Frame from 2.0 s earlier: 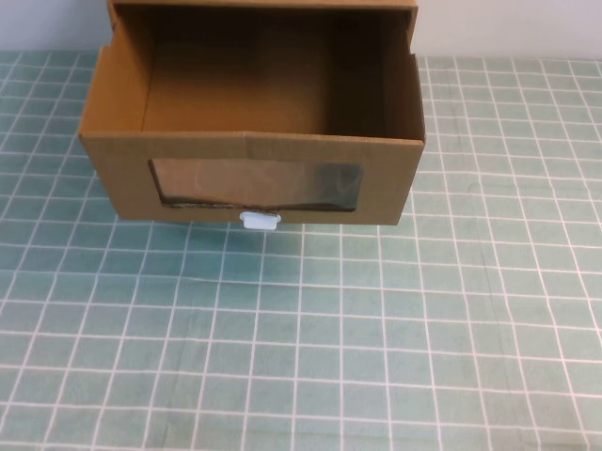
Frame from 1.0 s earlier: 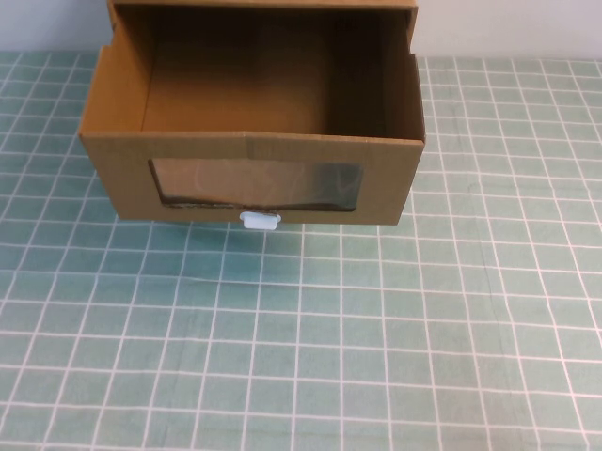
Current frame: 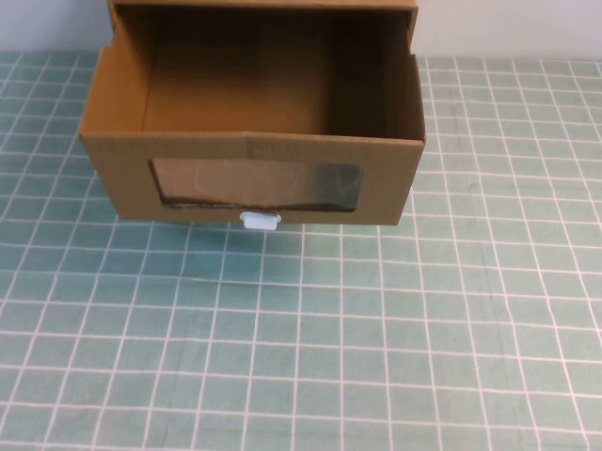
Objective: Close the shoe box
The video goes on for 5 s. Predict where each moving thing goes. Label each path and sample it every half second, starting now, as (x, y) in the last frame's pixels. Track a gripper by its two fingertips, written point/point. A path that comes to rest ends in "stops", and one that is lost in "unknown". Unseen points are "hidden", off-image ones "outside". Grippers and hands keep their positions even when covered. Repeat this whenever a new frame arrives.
brown cardboard shoe box drawer with window: (253, 118) (253, 118) (253, 118) (253, 118) (253, 118) (253, 118) (253, 118) (261, 110) (265, 91) (267, 80) (269, 80)
left gripper: outside outside outside outside outside outside outside (243, 4)/(237, 1) (249, 7)/(245, 2) (253, 10)/(249, 3) (257, 13)/(254, 4)
right gripper: outside outside outside outside outside (321, 214)/(325, 200) (245, 287)/(249, 277) (264, 217)/(269, 209) (264, 173)/(268, 165) (266, 143)/(270, 135) (268, 140)/(273, 131)

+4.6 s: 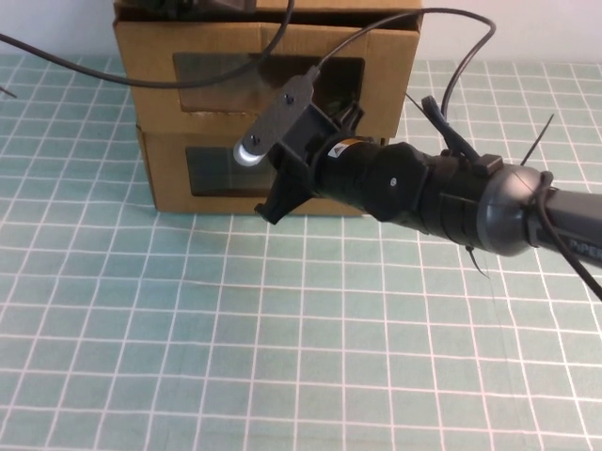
brown cardboard shoe box drawer with window: (267, 78) (269, 81) (267, 69) (271, 69) (269, 68) stops
right gripper: (266, 138)/(271, 130) (269, 140)/(274, 132) (251, 131)/(255, 122) (263, 120)/(268, 111) (263, 103)/(268, 95) (263, 87)/(268, 78) (263, 73)/(268, 65) outside outside outside outside

